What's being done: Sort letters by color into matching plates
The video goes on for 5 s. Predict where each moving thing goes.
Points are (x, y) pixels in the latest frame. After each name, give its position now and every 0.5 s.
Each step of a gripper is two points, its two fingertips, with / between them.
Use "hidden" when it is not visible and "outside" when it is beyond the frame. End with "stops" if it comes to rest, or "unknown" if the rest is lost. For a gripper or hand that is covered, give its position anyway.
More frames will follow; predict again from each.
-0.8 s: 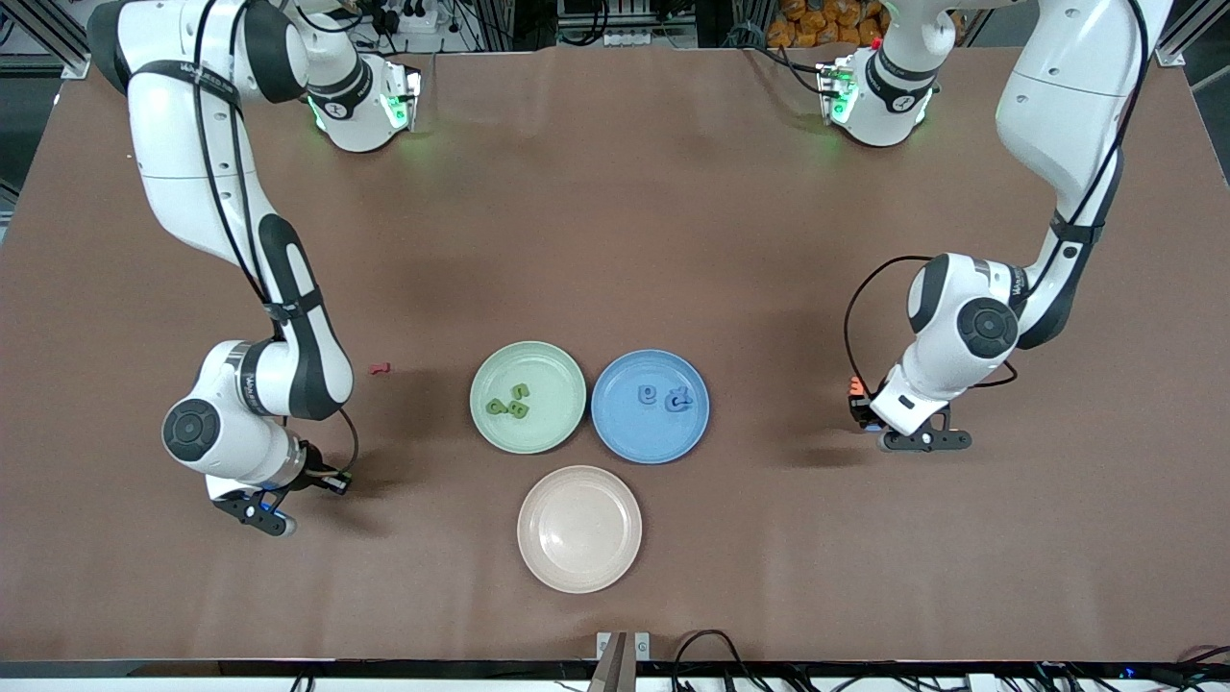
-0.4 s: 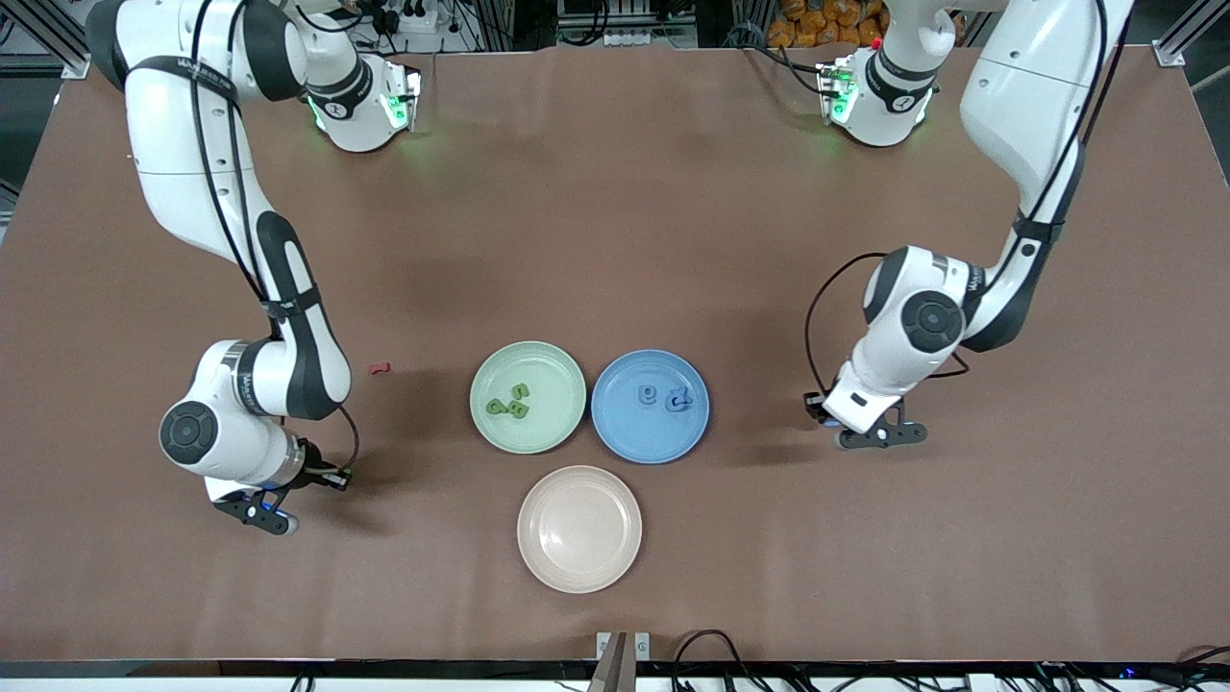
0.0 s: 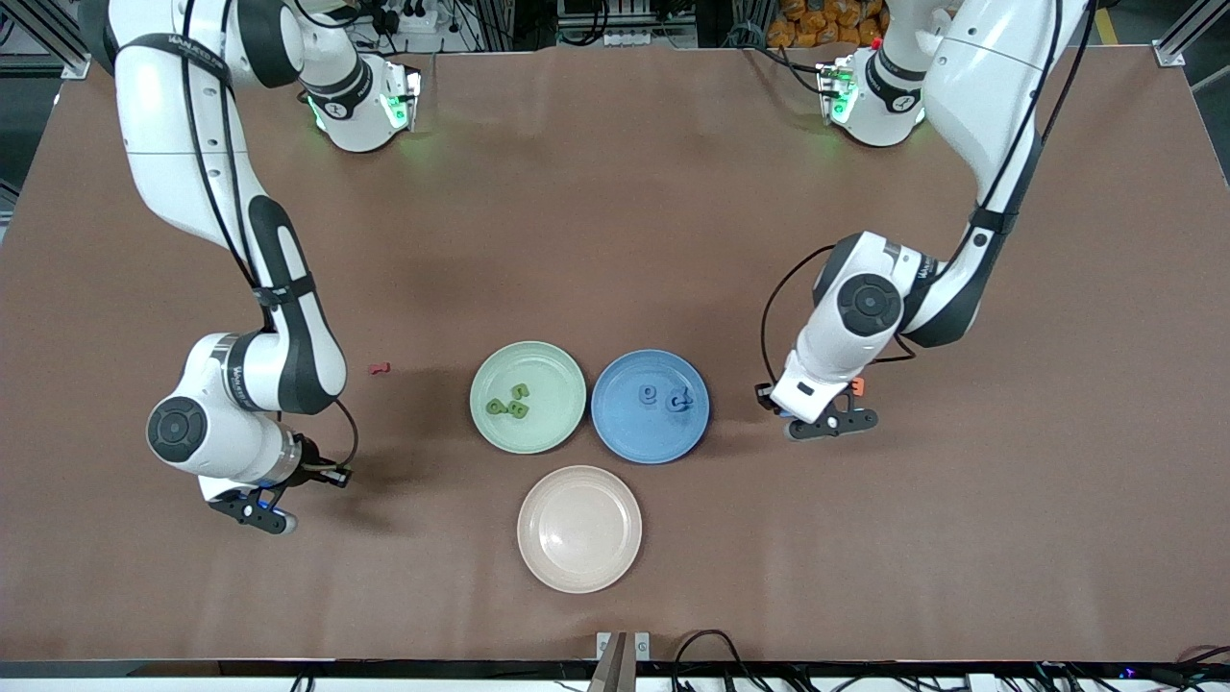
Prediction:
blue letter: (782, 415) (736, 401) (685, 383) (664, 382) (645, 381) stops
robot's left gripper: (775, 409)/(790, 406) (729, 399)/(744, 396) (685, 382)/(700, 379) (638, 370)/(653, 367) (626, 380)/(670, 371) (710, 415)/(761, 402) (806, 428)/(861, 419) (865, 427)/(922, 421) (913, 424)/(973, 422) (982, 376)/(1054, 372) (1012, 296)/(1092, 295)
robot's right gripper: (331, 469)/(348, 476) (394, 446)/(411, 451) (467, 415)/(486, 419) (496, 397)/(516, 400) (464, 399)/(515, 406) (396, 419)/(449, 424) (301, 440)/(357, 445) (189, 448)/(249, 454) (120, 412)/(185, 421) (60, 336)/(134, 346) (44, 269)/(123, 276)

